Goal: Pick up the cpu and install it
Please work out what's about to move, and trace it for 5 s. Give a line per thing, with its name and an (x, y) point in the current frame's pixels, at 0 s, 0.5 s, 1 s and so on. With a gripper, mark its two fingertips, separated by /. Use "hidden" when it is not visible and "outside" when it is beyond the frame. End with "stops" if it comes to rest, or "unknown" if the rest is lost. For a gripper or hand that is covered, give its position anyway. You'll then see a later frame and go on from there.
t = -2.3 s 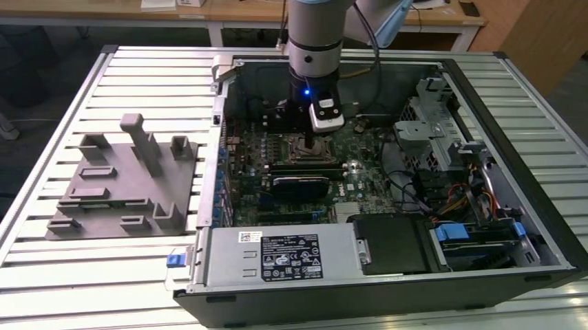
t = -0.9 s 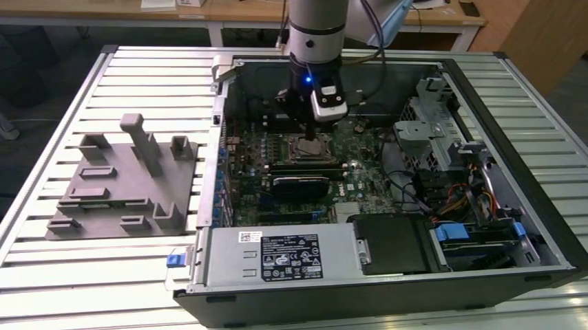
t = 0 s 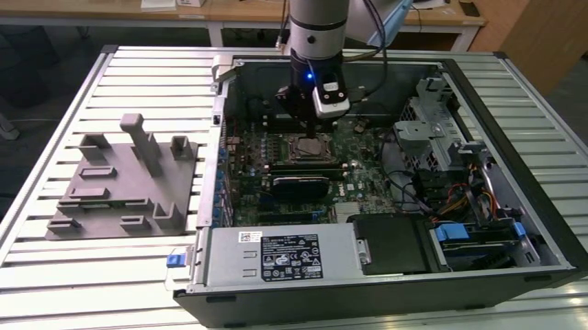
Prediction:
gripper: (310, 140)/(310, 140) (311, 140)/(310, 140) (311, 140)/(310, 140) (311, 140)/(310, 140) (311, 141)/(311, 141) (311, 144)/(311, 144) (312, 148)/(312, 148) (312, 151)/(312, 151) (312, 152)/(312, 152) (310, 154)/(310, 154) (307, 156)/(307, 156)

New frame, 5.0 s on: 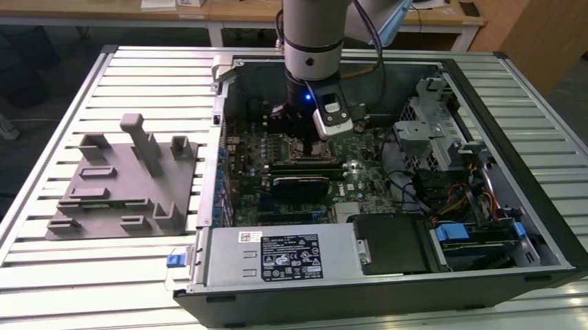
gripper: (307, 156)/(307, 156) (307, 158)/(306, 158) (304, 159)/(304, 159) (304, 159)/(303, 159) (303, 160)/(303, 160) (302, 161)/(301, 161) (298, 162)/(298, 162) (296, 163)/(296, 163) stops

